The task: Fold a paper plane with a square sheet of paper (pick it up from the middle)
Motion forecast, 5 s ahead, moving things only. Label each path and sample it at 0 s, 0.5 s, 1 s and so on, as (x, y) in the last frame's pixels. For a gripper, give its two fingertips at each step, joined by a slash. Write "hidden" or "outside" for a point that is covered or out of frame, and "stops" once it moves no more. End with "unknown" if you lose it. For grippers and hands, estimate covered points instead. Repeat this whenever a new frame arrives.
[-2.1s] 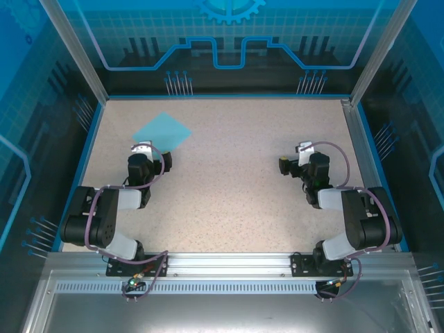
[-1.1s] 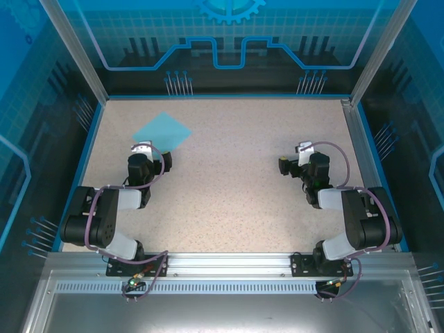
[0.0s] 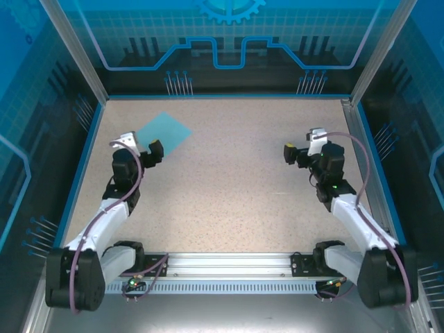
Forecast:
light blue paper sheet: (162, 135) (162, 135) (162, 135) (169, 140) (189, 152) (216, 174) (217, 178) (217, 178) (226, 181) (234, 183) (237, 184)
robot's left gripper: (131, 148)/(154, 142) (160, 148)/(178, 137) (167, 140)/(185, 129) (170, 146)/(186, 134) (192, 162)/(210, 153) (214, 191)/(232, 188) (188, 189)/(208, 183) (172, 188)/(191, 181) (173, 190)/(192, 182) (177, 189)/(196, 184) (172, 187)/(192, 182)
robot's right gripper: (289, 145)/(314, 141) (279, 159)/(298, 164) (253, 173)/(272, 174) (255, 178)/(275, 181) (258, 180)/(278, 184) (253, 176)/(274, 181) (227, 170)/(246, 172) (214, 170)/(233, 173) (216, 178)/(234, 181) (233, 189)/(251, 190) (225, 186)/(248, 183)

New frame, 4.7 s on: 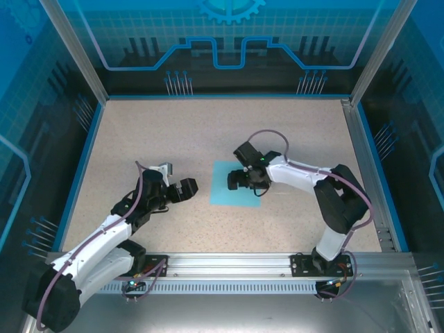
robot's right gripper: (233, 185)/(255, 185) (226, 188)/(249, 185) (229, 195)/(250, 188) (228, 188)/(251, 181) (228, 184)/(251, 182) (227, 186)/(249, 183) (229, 186)/(248, 184) (231, 185)/(244, 183) (236, 183)/(240, 182) (227, 176)/(231, 177) (235, 183)/(246, 186)

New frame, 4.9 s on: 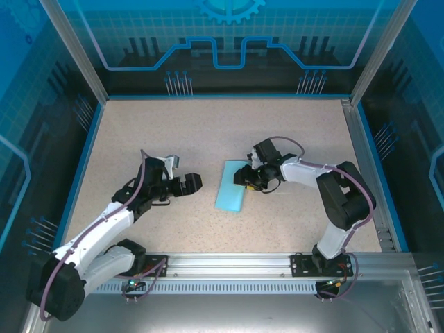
light blue paper sheet: (233, 186) (239, 187) (239, 189) stops
robot's left gripper: (182, 184)/(201, 180) (190, 182)/(208, 176) (203, 181)/(220, 176) (205, 180)/(221, 175) (208, 180)/(223, 175) (217, 179)/(226, 176) (219, 179)/(228, 176) (219, 179)/(228, 176) (220, 178)/(228, 175) (222, 179)/(228, 177) (230, 181)/(230, 180)
robot's right gripper: (235, 183)/(244, 186) (243, 187)/(256, 190) (245, 185)/(259, 188) (247, 189)/(262, 191) stops

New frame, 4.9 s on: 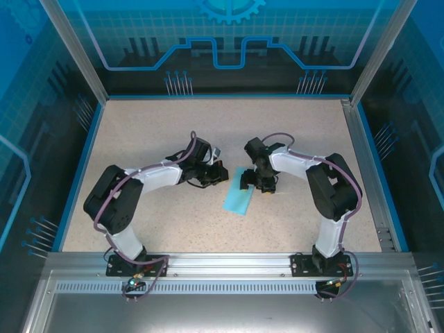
robot's left gripper: (229, 179)/(229, 179) (236, 181)/(236, 181) (235, 189)/(235, 189) (236, 189)/(236, 189) (236, 189)/(236, 189) (236, 189)/(236, 189) (233, 175)/(236, 174) (231, 177)/(232, 177) (231, 178)/(232, 178) (232, 180)/(233, 180) (236, 187)/(236, 187)

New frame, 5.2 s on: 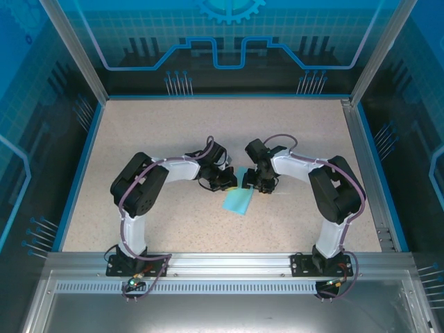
robot's right gripper: (247, 188)/(260, 191) (247, 187)/(261, 190) (246, 191)/(246, 191) (246, 193)/(246, 193) (248, 197)/(248, 197) (245, 196)/(245, 196) (247, 201)/(247, 201) (244, 205)/(244, 205) (246, 206)/(246, 206) (244, 210)/(244, 210) (243, 209)/(244, 209)

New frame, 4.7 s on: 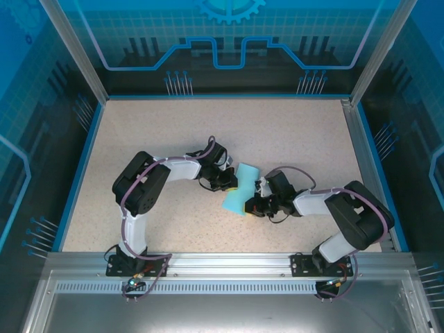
robot's right gripper: (244, 210)/(244, 210) (245, 215)/(245, 215) (248, 205)/(248, 205) (250, 194)/(250, 194) (251, 188)/(251, 188) (252, 188)/(252, 188) (254, 181)/(254, 181) (255, 179)/(255, 179) (256, 177)/(256, 177) (259, 173)/(259, 173) (258, 169)/(258, 169)

